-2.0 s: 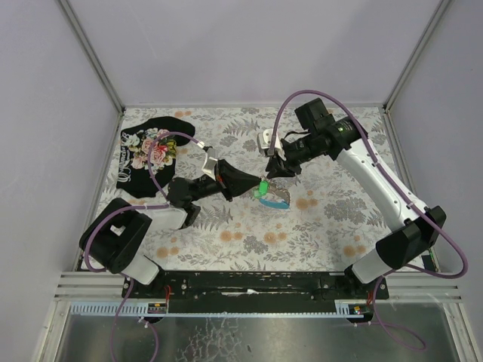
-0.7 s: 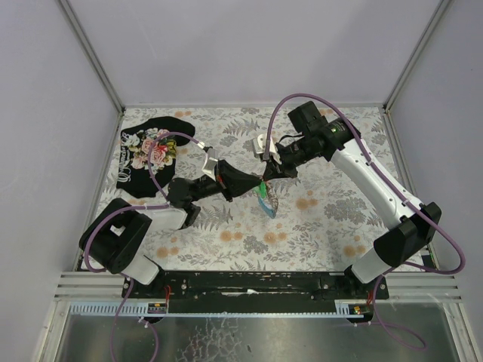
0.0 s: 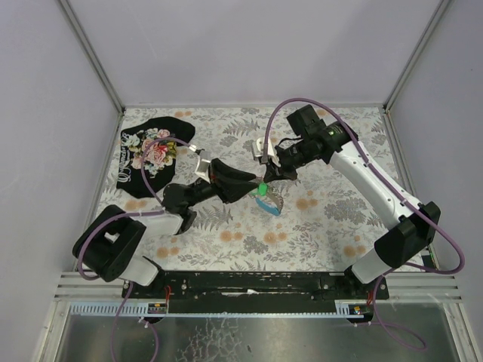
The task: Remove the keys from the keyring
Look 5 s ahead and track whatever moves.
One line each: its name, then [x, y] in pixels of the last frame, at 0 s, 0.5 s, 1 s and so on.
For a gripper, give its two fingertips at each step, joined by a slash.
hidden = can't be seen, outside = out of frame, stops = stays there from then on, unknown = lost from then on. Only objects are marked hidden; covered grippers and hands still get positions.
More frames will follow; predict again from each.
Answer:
robot's left gripper: [256, 175]/[257, 182] [247, 176]/[249, 180] [260, 176]/[264, 178] [264, 177]/[268, 178] [265, 179]/[267, 179] [262, 179]/[262, 179] [256, 182]/[256, 182] [251, 189]/[253, 188] [245, 189]/[250, 195] [250, 188]/[255, 196] [255, 187]/[258, 192]
robot's right gripper: [264, 180]/[264, 180] [267, 181]/[267, 181] [266, 180]/[266, 180] [266, 180]/[266, 180] [266, 180]/[266, 180] [266, 180]/[266, 180] [265, 181]/[265, 181] [263, 183]/[263, 183] [259, 186]/[259, 186] stops

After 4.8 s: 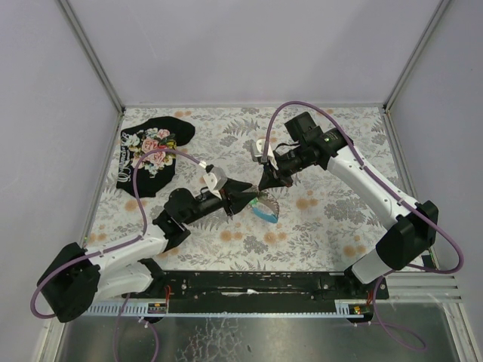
robot's left gripper: [253, 186]/[258, 193] [257, 187]/[258, 188] [257, 186]/[259, 190] [258, 187]/[259, 190] [258, 187]/[259, 190] [259, 191]/[260, 191] [260, 192]/[261, 192] [259, 193]/[259, 194] [258, 194]/[259, 195] [256, 193]/[256, 194] [256, 198]/[256, 198]

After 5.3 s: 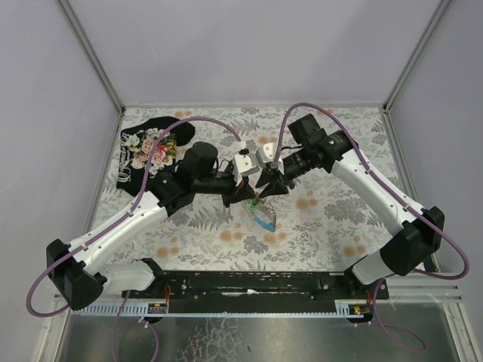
keyring with blue grip and tagged keys: [261, 212] [256, 212] [256, 212] [257, 212] [258, 211] [253, 201] [251, 189] [253, 188] [255, 192] [255, 202] [257, 202]
robot's left gripper: [256, 196]/[256, 196] [257, 197]/[257, 197] [257, 196]/[257, 197] [257, 195]/[257, 195] [255, 187]/[258, 195] [236, 181]/[245, 189] [237, 173]/[241, 173] [240, 167]/[243, 166] [240, 171]/[245, 171] [250, 181]/[255, 181] [252, 187]/[256, 188]
robot's right gripper: [259, 196]/[256, 188] [258, 196]/[256, 191] [257, 195]/[255, 190] [256, 194]/[255, 193] [257, 194]/[257, 194] [255, 185]/[255, 185] [251, 170]/[251, 170] [252, 167]/[252, 167] [261, 176]/[261, 176] [261, 187]/[261, 187] [262, 188]/[262, 188]

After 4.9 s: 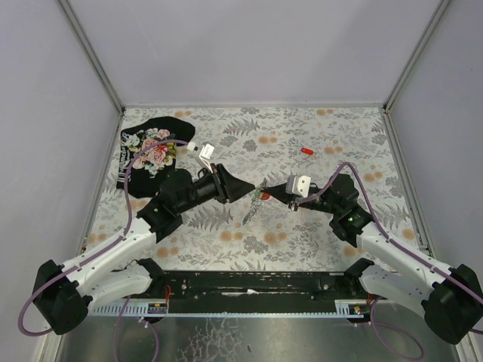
keyring with blue grip and tagged keys: [257, 202] [258, 203] [259, 203] [258, 204] [259, 200] [284, 169] [316, 162] [325, 167] [273, 181] [207, 172] [190, 168]
robot's left gripper: [251, 186]/[255, 187] [254, 191]/[258, 192] [258, 193]/[259, 193] [259, 198]/[259, 198] [254, 196]/[254, 196] [261, 182]/[261, 182] [301, 160]/[304, 157] [270, 143]/[280, 139] [179, 149]/[204, 144] [154, 191]/[174, 183] [166, 191]/[185, 184]
robot's right gripper: [262, 188]/[262, 188] [262, 188]/[262, 188] [261, 188]/[261, 188] [261, 188]/[261, 188] [266, 183]/[266, 183] [298, 149]/[298, 149] [333, 132]/[333, 132] [351, 156]/[351, 156] [278, 179]/[278, 179] [209, 165]/[209, 165] [221, 173]/[230, 156]

